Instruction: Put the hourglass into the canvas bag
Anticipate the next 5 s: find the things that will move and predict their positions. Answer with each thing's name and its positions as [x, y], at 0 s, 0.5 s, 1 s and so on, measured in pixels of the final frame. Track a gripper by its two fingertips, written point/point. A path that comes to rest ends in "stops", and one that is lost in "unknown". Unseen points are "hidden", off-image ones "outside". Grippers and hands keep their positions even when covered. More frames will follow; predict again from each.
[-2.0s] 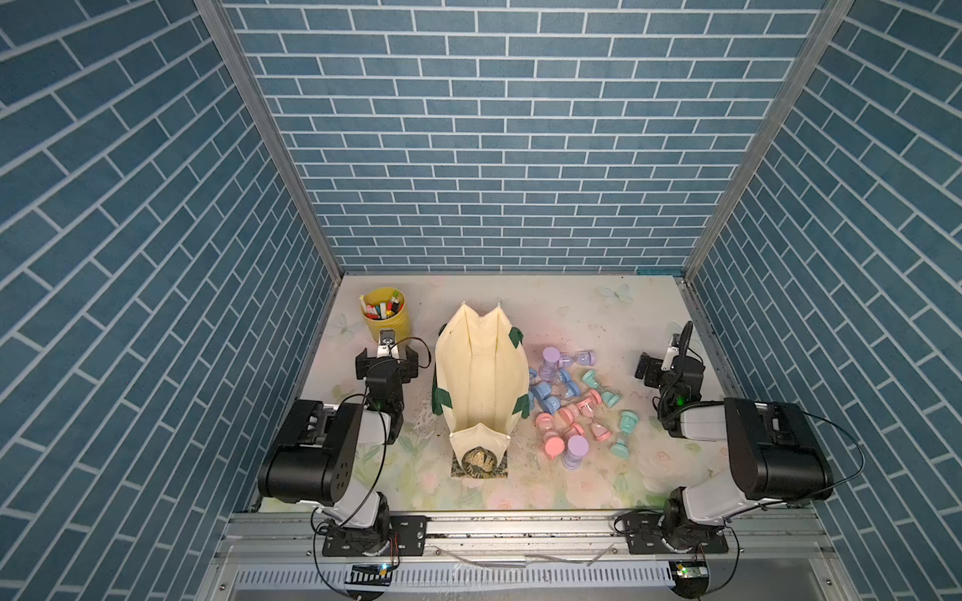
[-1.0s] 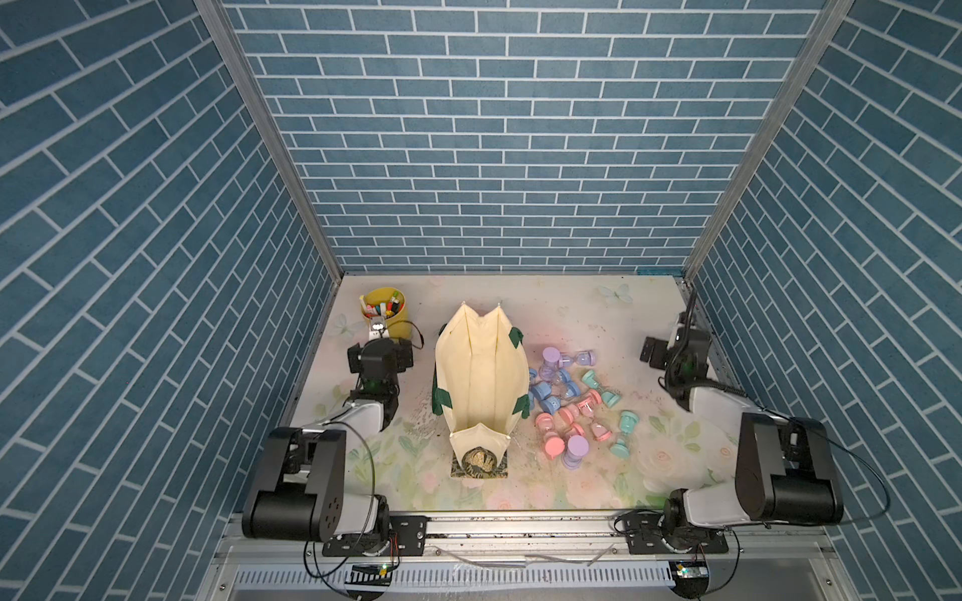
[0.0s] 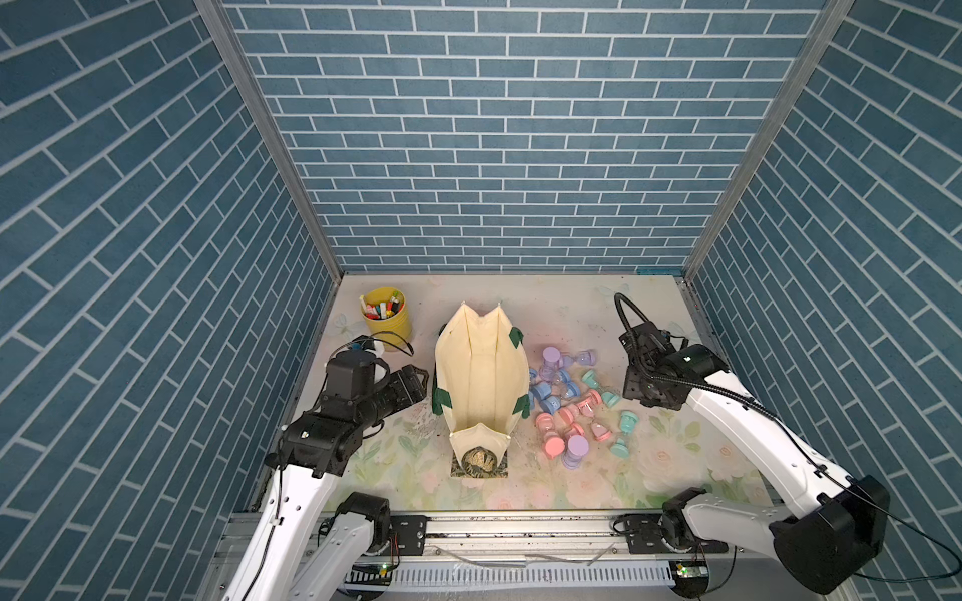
teal hourglass: [624, 433] [624, 433] [624, 433] [627, 436] [630, 439] [632, 425] [629, 355] [529, 333] [500, 353] [496, 364] [475, 388]
left gripper: [418, 368]/[427, 388] [425, 368]/[434, 385] [439, 371]/[448, 389] [442, 370]/[451, 388] [443, 372]/[451, 388] [445, 376]/[449, 389] stops
right gripper: [625, 389]/[663, 400] [619, 430]/[658, 440] [615, 439]/[654, 449] [613, 440]/[648, 448] [620, 438]/[645, 444] [621, 424]/[643, 430] [614, 360]/[637, 363] [520, 340]/[541, 340] [488, 358]/[510, 358] [487, 366]/[514, 365] [507, 345]/[539, 345]

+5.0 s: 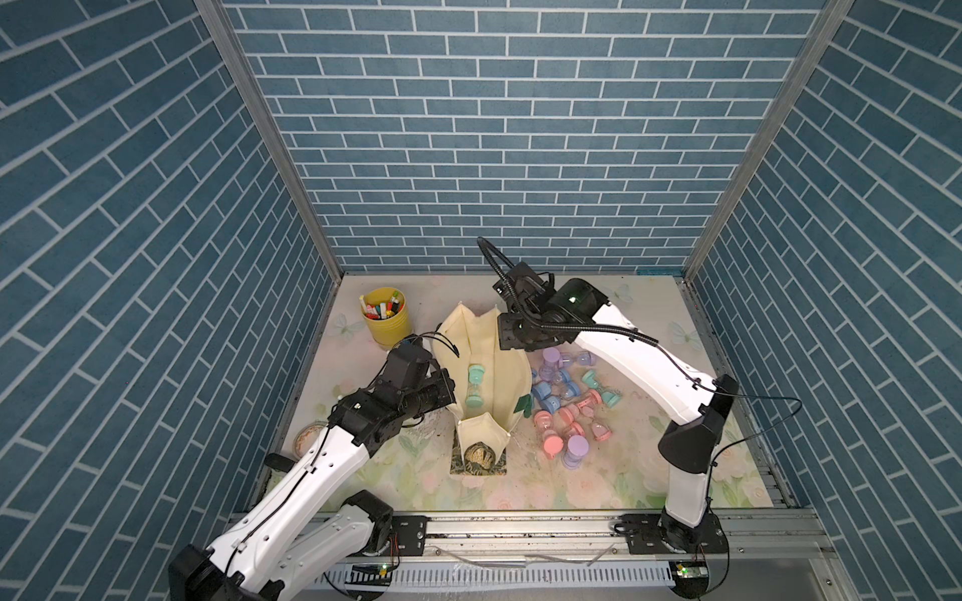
purple hourglass: [550, 362] [550, 362] [550, 362] [550, 362] [550, 362] [552, 362] [562, 349] [536, 360] [509, 371] [483, 382] [483, 406]
right gripper: [502, 343]/[534, 343] [580, 383]/[612, 386] [562, 368]/[595, 371] [540, 351]/[574, 353] [537, 358]/[568, 358] [541, 359]/[565, 361] [553, 343]/[576, 344] [529, 353]/[548, 358] [504, 363]/[520, 371] [479, 373]/[491, 385] [476, 394]/[491, 406]

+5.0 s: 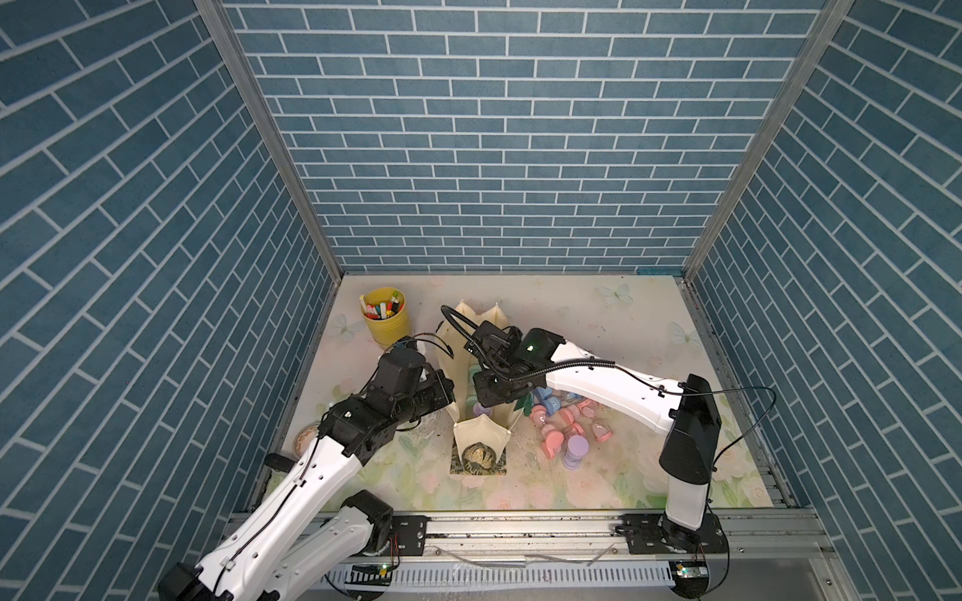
purple hourglass: [576, 451] [576, 451] [576, 451] [576, 451] [576, 451] [576, 451] [576, 451] [576, 451] [578, 451] [579, 428] [568, 382]
right gripper: [476, 394]/[491, 406] [473, 380]/[490, 400] [549, 364]/[568, 380] [562, 388]/[585, 400] [560, 421]/[587, 430] [560, 440]/[590, 444] [562, 447]/[591, 449] [563, 450]/[590, 449] [566, 450]/[590, 449] [568, 425]/[589, 431] [562, 376]/[576, 392]

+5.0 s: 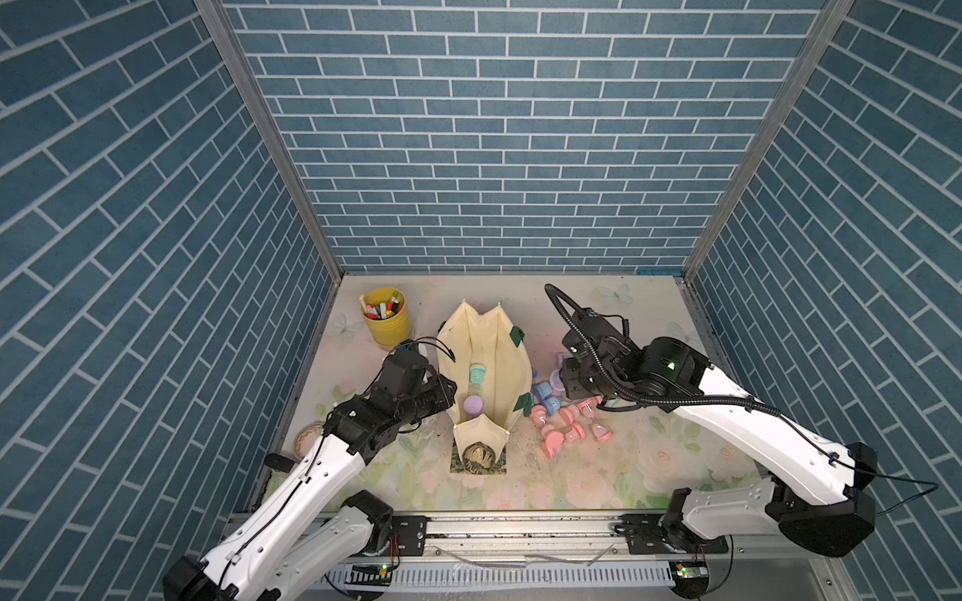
purple hourglass: [568, 382] [528, 359] [507, 365] [490, 371] [488, 377] [486, 383] stops
right gripper: [562, 376]/[576, 392] [523, 352]/[537, 371] [501, 357]/[514, 374] [482, 361]/[496, 375] [478, 363]/[498, 372] [479, 358]/[509, 361] [507, 344]/[535, 346] [577, 371]/[607, 374] [588, 410]/[621, 412] [590, 430]/[621, 429] [587, 427]/[612, 424]

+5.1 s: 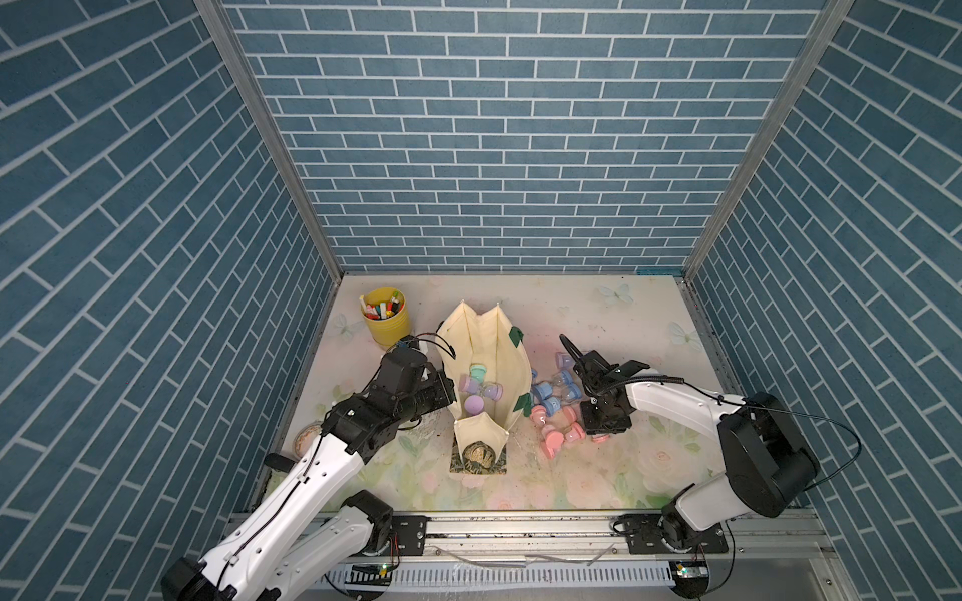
pink hourglass: [595, 422] [597, 419] [606, 380] [598, 345] [566, 323] [522, 324] [499, 337] [493, 348] [486, 359] stops
right gripper: [586, 427]/[610, 422] [588, 422]/[610, 419] [594, 387]/[616, 387] [583, 352]/[606, 354] [549, 332]/[573, 333] [509, 332]/[532, 332] [490, 342]/[512, 342] [483, 348]/[509, 348] [477, 354]/[505, 354] [486, 351]/[516, 351] [538, 353]/[568, 354]

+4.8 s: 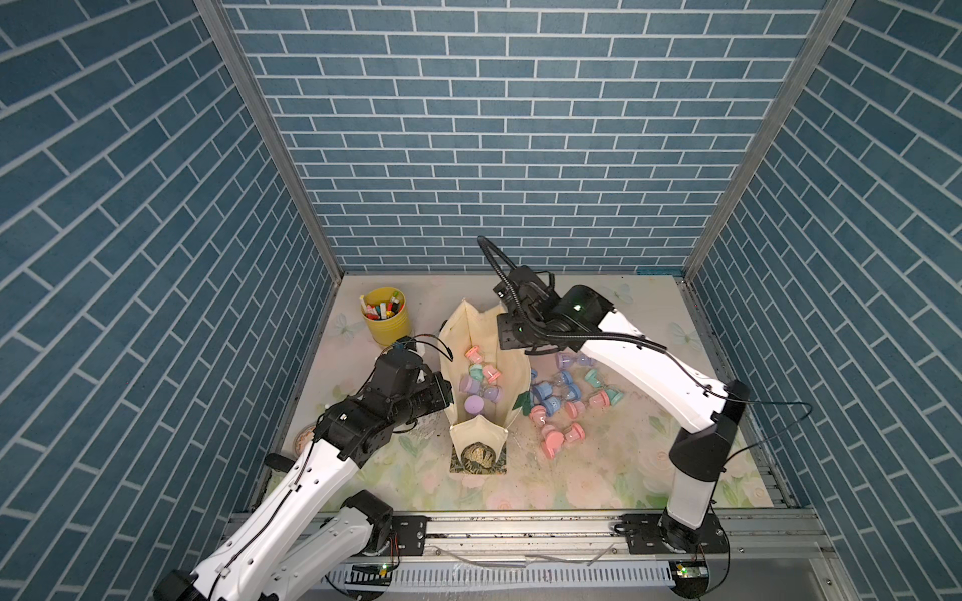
teal hourglass: [604, 388] [604, 388] [604, 388] [604, 388] [604, 387] [604, 386] [605, 386] [608, 388] [612, 369] [574, 348] [520, 338]
right gripper: [501, 343]/[531, 343] [582, 365]/[612, 368] [603, 382]/[634, 388] [599, 384]/[630, 388] [597, 382]/[626, 385] [595, 385]/[620, 386] [595, 387]/[618, 387] [597, 389]/[620, 389] [600, 369]/[623, 372] [563, 351]/[585, 354] [510, 343]/[531, 346]

